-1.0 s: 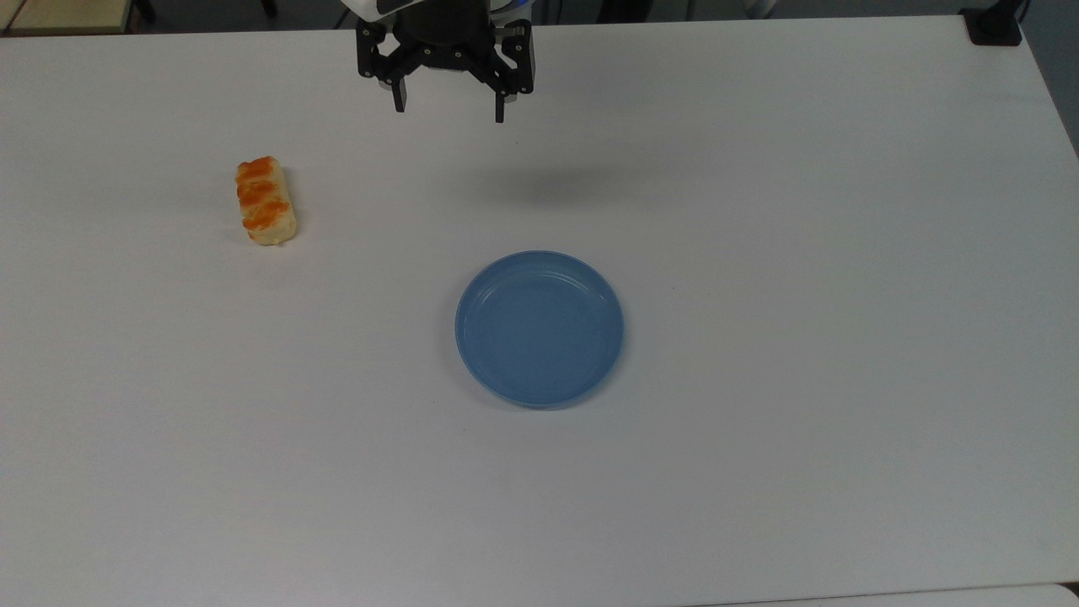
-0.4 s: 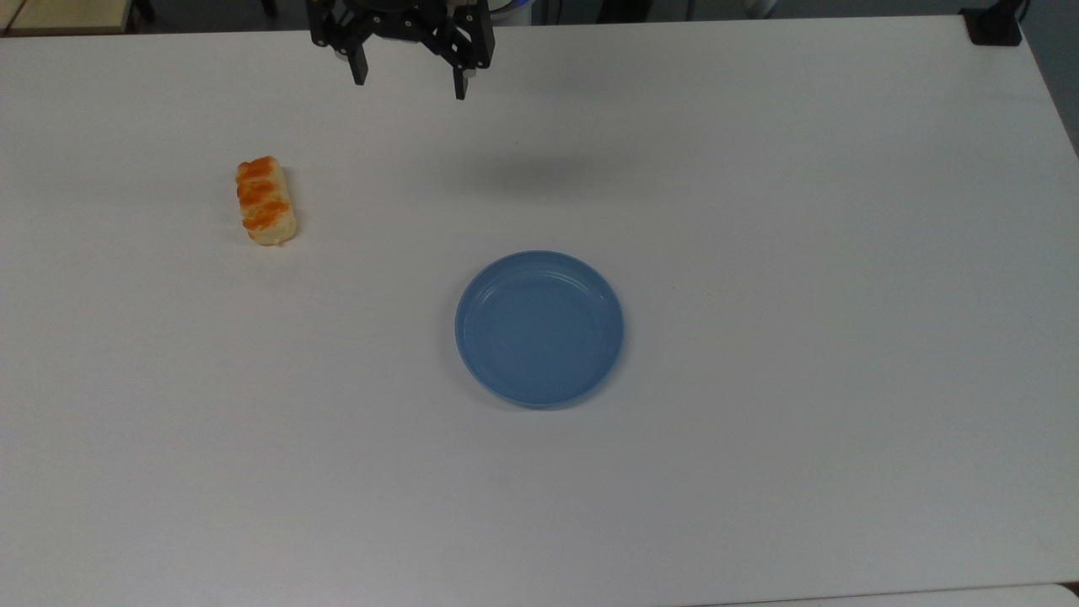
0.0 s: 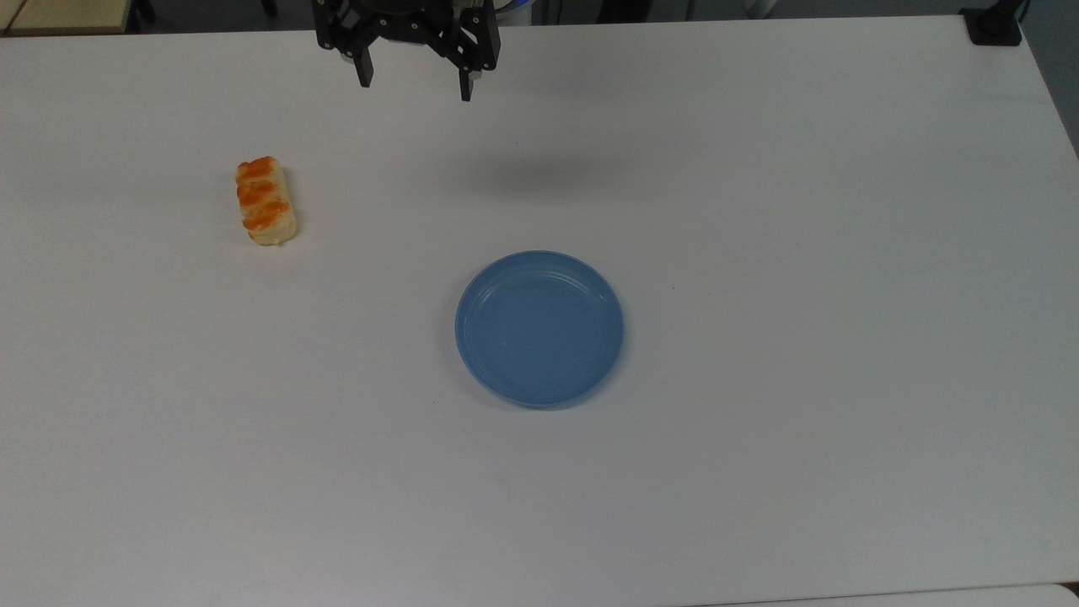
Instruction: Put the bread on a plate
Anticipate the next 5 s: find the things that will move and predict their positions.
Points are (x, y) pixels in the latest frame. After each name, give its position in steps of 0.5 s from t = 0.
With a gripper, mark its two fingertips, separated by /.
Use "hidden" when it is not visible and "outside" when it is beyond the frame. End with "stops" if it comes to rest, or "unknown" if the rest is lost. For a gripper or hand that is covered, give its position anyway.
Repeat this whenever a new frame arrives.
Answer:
toasted bread roll: (265, 201) (265, 201) (265, 201) (265, 201) (264, 201) (264, 209) (337, 251) (484, 284) (537, 331) (539, 351) (539, 351)
gripper: (370, 78)/(461, 91) (374, 103)/(463, 112) (282, 187)/(365, 189) (247, 221)/(322, 215) (224, 216)/(295, 204) (244, 213)/(272, 208) (328, 257)/(353, 255) (487, 284)/(521, 283) (515, 332)/(568, 332) (506, 334)/(583, 333) (456, 216)/(542, 219)

